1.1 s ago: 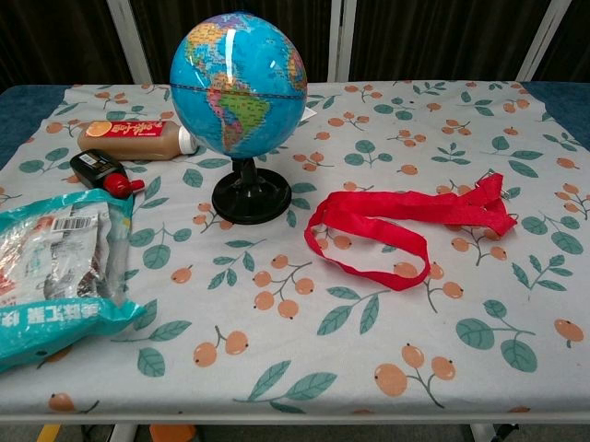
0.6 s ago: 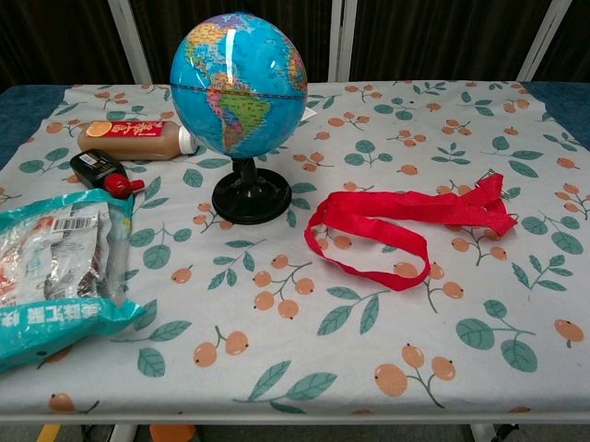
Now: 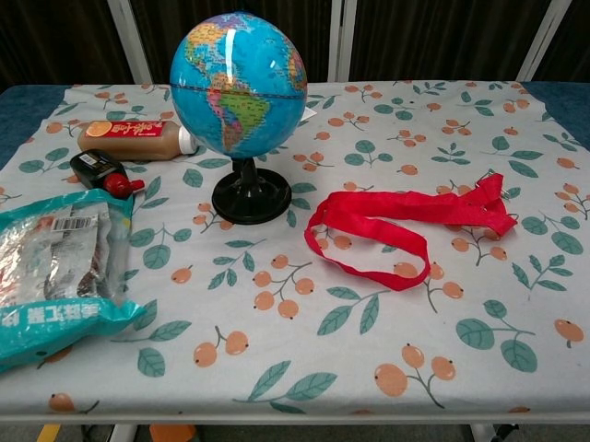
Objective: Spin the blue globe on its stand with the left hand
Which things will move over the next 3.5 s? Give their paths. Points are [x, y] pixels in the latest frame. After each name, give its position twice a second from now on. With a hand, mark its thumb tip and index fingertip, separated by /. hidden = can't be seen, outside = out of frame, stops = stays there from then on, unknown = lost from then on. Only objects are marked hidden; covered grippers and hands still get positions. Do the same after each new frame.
left robot hand: outside [137, 131]/[191, 4] [184, 143]/[252, 20] [168, 143]/[232, 22] [97, 121]/[144, 5] [134, 117]/[184, 0] [186, 137]/[248, 20] [147, 134]/[208, 17]

